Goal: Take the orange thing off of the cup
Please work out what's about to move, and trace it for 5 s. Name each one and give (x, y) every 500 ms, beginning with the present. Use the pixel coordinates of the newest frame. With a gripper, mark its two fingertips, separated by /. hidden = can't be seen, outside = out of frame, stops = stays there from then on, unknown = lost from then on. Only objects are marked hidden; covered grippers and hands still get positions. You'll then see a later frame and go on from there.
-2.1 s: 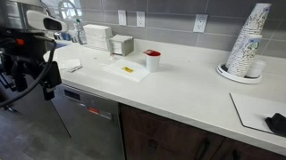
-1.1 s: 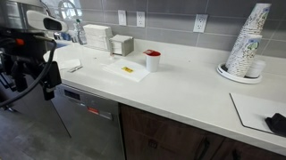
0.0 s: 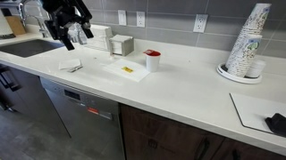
gripper: (91, 38)/(74, 49) (106, 27)/(95, 42) (115, 28)/(106, 43) (115, 27)/(106, 42) (122, 30)/(113, 44) (126, 38)/(118, 50) (134, 39)/(127, 52) (139, 40)/(133, 53) (143, 43)/(138, 55) (146, 46)/(143, 54) (146, 51)/(146, 51)

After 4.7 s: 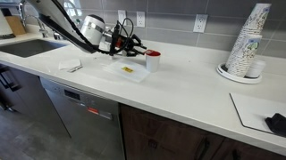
small orange-red packet: (149, 52) (148, 51) (136, 44) (132, 47) (128, 50) (125, 53) (123, 57) (122, 60) (121, 63) stops
gripper: (146, 48)/(144, 54) (145, 50)/(145, 50) (135, 42)/(135, 42) (124, 42)/(123, 42) (123, 43)/(123, 43) (123, 50)/(123, 50) (124, 54)/(124, 55) (121, 58)/(121, 58) (118, 57)/(115, 61) (115, 40)/(106, 49) (114, 38)/(103, 43)

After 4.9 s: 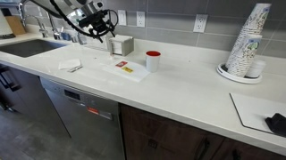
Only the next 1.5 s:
gripper: (115, 37)/(103, 42) (110, 47)/(96, 49) (104, 40)/(88, 42) (98, 30)/(78, 32)

